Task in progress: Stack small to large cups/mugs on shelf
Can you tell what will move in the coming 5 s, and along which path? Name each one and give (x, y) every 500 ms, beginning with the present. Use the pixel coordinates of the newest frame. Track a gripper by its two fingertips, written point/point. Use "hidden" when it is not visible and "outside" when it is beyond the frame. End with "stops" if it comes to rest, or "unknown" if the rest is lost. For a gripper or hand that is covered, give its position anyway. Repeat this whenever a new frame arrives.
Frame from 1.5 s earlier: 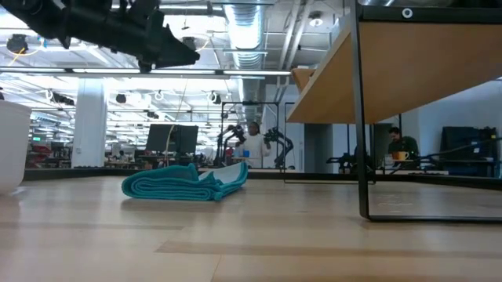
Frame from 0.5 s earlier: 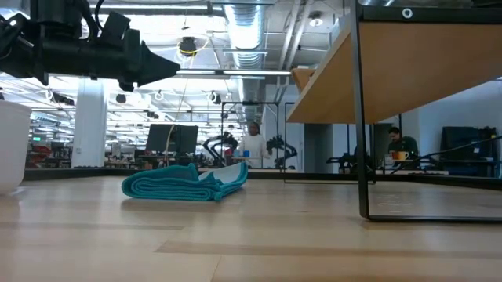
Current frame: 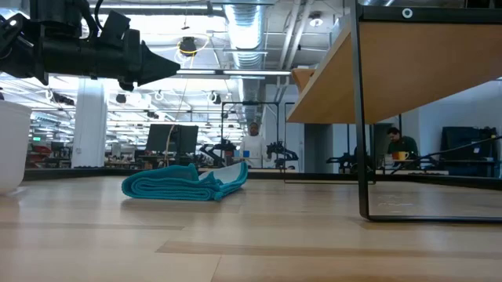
robot's left gripper: (177, 71)/(180, 67) (177, 71)/(180, 68) (177, 72)/(180, 68) (177, 73)/(180, 69) (177, 73)/(180, 69) (177, 73)/(180, 69) (177, 73)/(180, 69) (177, 75)/(181, 71) (177, 78)/(181, 72) (177, 80)/(181, 74) (177, 84)/(180, 79)
robot's right gripper: (490, 33)/(488, 42) (488, 26)/(484, 48) (466, 9)/(458, 31) outside outside outside outside outside outside/(500, 11) outside outside

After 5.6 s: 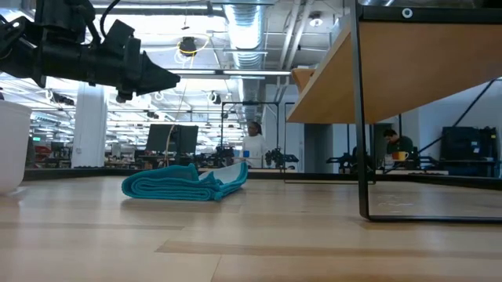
robot's left gripper: (177, 83)/(180, 79) (176, 91)/(179, 87) (176, 91)/(179, 87) (176, 91)/(179, 87) (176, 92)/(179, 88) (176, 92)/(179, 88) (175, 99)/(178, 96) (174, 101)/(178, 97) (174, 101)/(178, 97) (173, 105)/(177, 101) (174, 105)/(177, 101)

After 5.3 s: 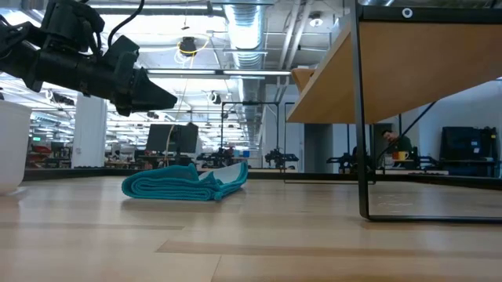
robot's left gripper: (175, 104)/(177, 101) (175, 104)/(177, 100) (175, 104)/(177, 101) (174, 106)/(177, 102) (174, 107)/(176, 103) (173, 110)/(175, 106) (173, 110)/(175, 106) (171, 117)/(173, 113) (171, 117)/(173, 113) (167, 127)/(168, 124) (167, 127)/(168, 124)
robot's right gripper: outside outside outside outside outside outside outside outside outside outside outside/(413, 1)

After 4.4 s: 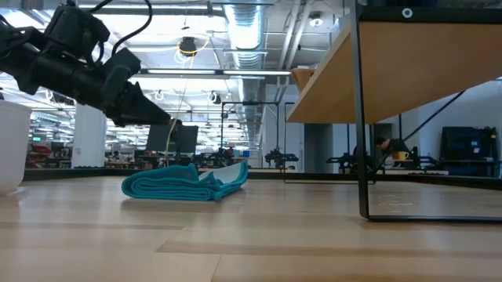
black mug: hidden (376, 16) (370, 23) (366, 32) (362, 40) (359, 42) (357, 43) stops
robot's left gripper: (169, 122)/(170, 119) (167, 127)/(168, 124) (167, 126)/(168, 123) (167, 128)/(167, 125) (166, 130)/(165, 126) (165, 131)/(165, 127) (165, 131)/(165, 127) (165, 131)/(165, 127) (165, 131)/(164, 128) (164, 132)/(164, 128) (170, 121)/(170, 116)
robot's right gripper: outside outside/(413, 2) (411, 1)/(414, 2) (404, 11)/(407, 12) (398, 20)/(401, 21) (392, 18)/(410, 22) (395, 17)/(412, 21) (402, 11)/(417, 15) (396, 17)/(410, 21) outside/(409, 4) outside

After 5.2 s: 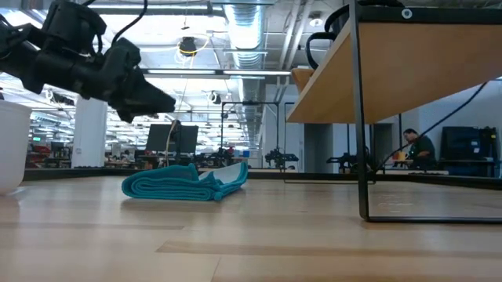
robot's left gripper: (175, 108)/(175, 103) (178, 97)/(179, 90) (178, 96)/(179, 91) (178, 97)/(179, 91) (178, 98)/(178, 93) (178, 98)/(178, 93) (177, 101)/(178, 96) (177, 102)/(177, 97) (177, 101)/(178, 96) (179, 92)/(179, 87) (178, 98)/(179, 90)
robot's right gripper: outside (417, 27)/(417, 27) (424, 38)/(424, 38) (426, 23)/(426, 23) (412, 40)/(412, 40) (401, 56)/(401, 56) (389, 79)/(389, 79) (391, 85)/(391, 85) (390, 84)/(391, 85) (391, 90)/(391, 90) (391, 90)/(391, 90)

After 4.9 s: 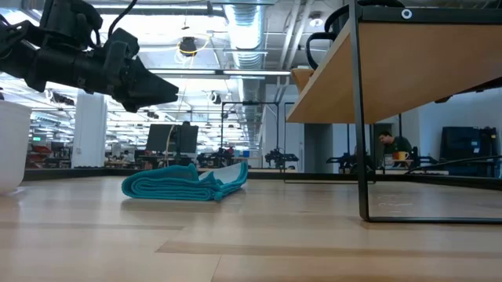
robot's left gripper: (178, 97)/(179, 90) (177, 103)/(178, 92) (185, 64)/(184, 49) (180, 43)/(178, 35) (147, 36)/(148, 17) (113, 51)/(110, 27) (10, 82)/(23, 67) outside outside outside outside

